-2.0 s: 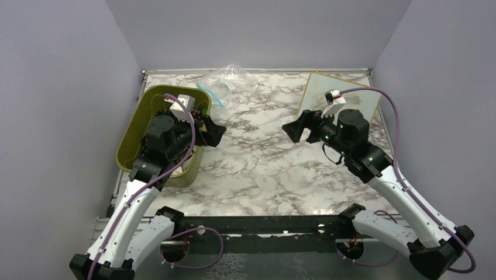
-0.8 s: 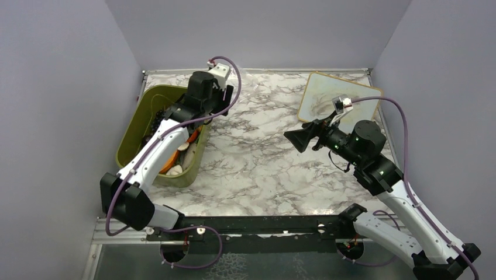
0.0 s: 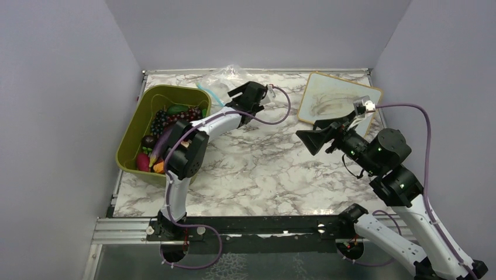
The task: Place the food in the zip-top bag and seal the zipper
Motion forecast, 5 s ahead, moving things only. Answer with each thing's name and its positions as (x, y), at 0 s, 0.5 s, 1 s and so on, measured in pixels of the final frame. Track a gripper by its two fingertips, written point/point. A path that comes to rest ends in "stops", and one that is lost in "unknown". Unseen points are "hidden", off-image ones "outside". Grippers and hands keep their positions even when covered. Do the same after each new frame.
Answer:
clear zip-top bag with blue zipper: (228, 87) (228, 87) (232, 87) (238, 89) (244, 91) (258, 99) (272, 109) (280, 126) (270, 133) (255, 129) (240, 125)
robot's left gripper: (232, 92)/(240, 107) (224, 96)/(228, 109) (220, 94)/(223, 104) (220, 102)/(221, 103) (234, 105)/(234, 105) (245, 99)/(245, 99) (251, 104)/(251, 104) (255, 140)/(255, 140) (252, 147)/(252, 147) (248, 138)/(248, 138) (245, 136)/(245, 136)
robot's right gripper: (298, 130)/(316, 121) (308, 132)/(327, 123) (310, 132)/(330, 125) (314, 132)/(334, 125) (308, 136)/(328, 130) (302, 139)/(322, 133) (296, 144)/(312, 140) (287, 149)/(299, 146) (283, 152)/(295, 149) (276, 157)/(286, 147) (259, 158)/(270, 143)

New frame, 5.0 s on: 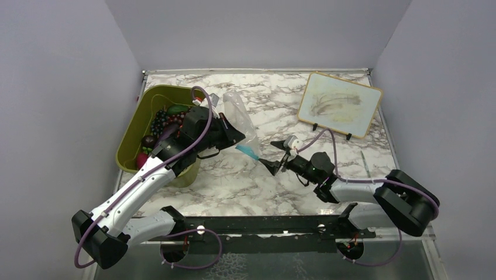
clear zip-top bag with blue zipper: (240, 125) (241, 123) (239, 128) (243, 142) (244, 152) (247, 157) (250, 164) (251, 168) (249, 170) stops
robot's left gripper: (245, 136)/(245, 136) (245, 135)/(245, 135) (244, 134)/(244, 134) (232, 126)/(249, 128) (242, 141)/(256, 147) (247, 149)/(261, 153) (256, 152)/(256, 152) (253, 152)/(261, 155) (254, 148)/(265, 151) (256, 147)/(268, 150) (261, 151)/(261, 151)
robot's right gripper: (259, 158)/(270, 143) (250, 161)/(259, 145) (254, 159)/(255, 156) (255, 156)/(255, 155) (255, 159)/(256, 159) (254, 160)/(255, 159) (258, 162)/(261, 160) (265, 165)/(266, 165) (263, 167)/(264, 166) (261, 168)/(262, 167) (263, 167)/(266, 166)

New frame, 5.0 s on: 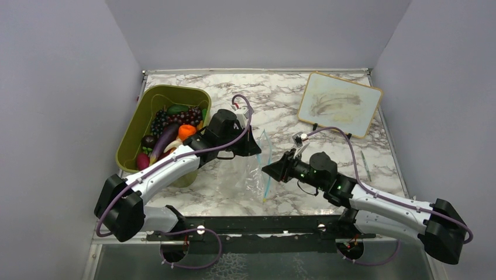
clear zip-top bag with blue zipper: (247, 171) (249, 167) (261, 155) (295, 141) (292, 140) (272, 146) (273, 147) (274, 147) (277, 146) (275, 149) (274, 151)
robot's left gripper: (261, 151)/(261, 151) (260, 149)/(260, 149) (260, 144)/(264, 145) (260, 144)/(270, 149) (259, 139)/(271, 144) (254, 137)/(268, 141) (253, 140)/(254, 140) (249, 140)/(260, 143) (226, 123)/(248, 130) (195, 118)/(220, 117) (175, 123)/(191, 111)
robot's right gripper: (263, 168)/(266, 166) (271, 163)/(272, 163) (284, 154)/(285, 153) (307, 137)/(308, 137) (290, 146)/(292, 146) (273, 146)/(274, 146) (291, 140)/(292, 140) (289, 143)/(290, 143) (285, 145)/(286, 144) (283, 147)/(284, 146) (282, 150)/(283, 149)

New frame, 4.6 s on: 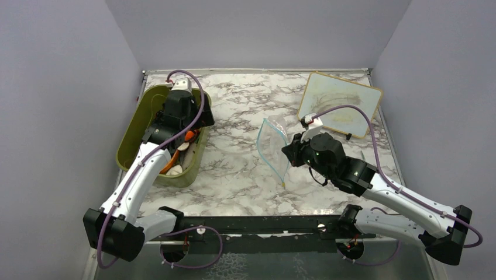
clear zip-top bag with blue zipper: (274, 151) (274, 152) (273, 153) (271, 155) (270, 155) (270, 155) (269, 151) (266, 147) (260, 146) stops
orange toy pepper: (188, 135) (188, 135) (188, 135) (188, 135) (188, 134) (184, 132) (180, 124) (198, 120) (226, 123) (238, 129) (248, 134)
robot's left gripper: (188, 119)/(212, 114) (175, 127)/(189, 114) (180, 142)/(190, 127) (184, 142)/(193, 128) (184, 142)/(191, 131) (180, 139)/(187, 128) (171, 131)/(180, 121) (189, 121)/(200, 117) (221, 127)/(229, 128) (240, 138)/(245, 140) (244, 138)/(249, 139)
robot's right gripper: (283, 148)/(284, 148) (282, 150)/(283, 150) (281, 151)/(282, 151) (280, 152)/(281, 152) (280, 153)/(281, 153) (279, 154)/(280, 153) (280, 148)/(281, 148) (273, 146)/(274, 146) (266, 143)/(267, 143) (262, 141)/(262, 141) (261, 144)/(262, 144)

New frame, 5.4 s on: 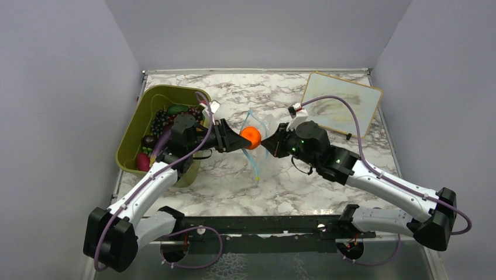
clear zip-top bag with blue zipper: (261, 145) (264, 147) (266, 149) (268, 151) (270, 154) (272, 156) (274, 158) (274, 160) stops
orange toy pepper: (250, 138) (255, 143) (261, 147) (267, 152) (273, 156) (278, 160) (284, 165) (283, 167) stops
robot's left gripper: (246, 142)/(251, 142) (242, 147)/(250, 146) (238, 140)/(250, 141) (234, 136)/(247, 139) (221, 124)/(241, 129) (199, 123)/(222, 124) (172, 121)/(193, 119) (159, 125)/(177, 127) (161, 128)/(179, 131) (163, 132)/(178, 136) (165, 132)/(176, 135)
robot's right gripper: (262, 142)/(263, 142) (260, 149)/(261, 149) (262, 150)/(263, 150) (268, 149)/(269, 149) (292, 139)/(293, 138) (275, 161)/(276, 161) (273, 159)/(273, 158) (273, 161)/(274, 160) (275, 160)/(275, 160) stops

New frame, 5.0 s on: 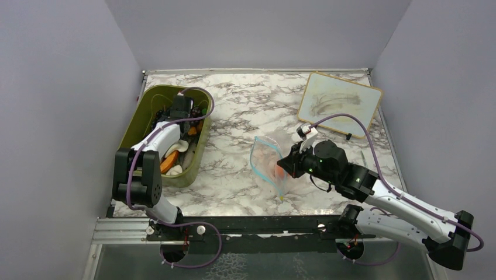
clear zip-top bag with blue zipper: (274, 163) (274, 163) (274, 163) (270, 163) (267, 162) (260, 159) (252, 156) (251, 155) (254, 153) (258, 151) (259, 152)
orange toy pepper: (283, 169) (283, 169) (283, 169) (280, 171) (277, 173) (265, 174) (254, 172) (255, 172) (257, 171) (262, 169) (266, 171)
purple toy eggplant: hidden hidden hidden (177, 118) (193, 109) (216, 123) (227, 129) (242, 133) (247, 139) (251, 146) (251, 152)
robot's left gripper: (165, 132)/(176, 135) (159, 129)/(170, 130) (156, 124)/(169, 124) (166, 109)/(179, 108) (190, 98)/(201, 100) (212, 108)/(217, 109) (224, 115)/(227, 114) (237, 118)/(242, 118) (245, 127)/(250, 128) (250, 136)/(256, 137) (249, 143)/(257, 143)
robot's right gripper: (278, 162)/(279, 161) (278, 162)/(279, 161) (278, 161)/(279, 161) (275, 161)/(276, 161) (267, 159)/(268, 159) (263, 154)/(263, 154) (258, 150)/(259, 151) (257, 150)/(258, 150) (258, 149)/(259, 149) (262, 143)/(263, 144) (263, 143)/(263, 143)

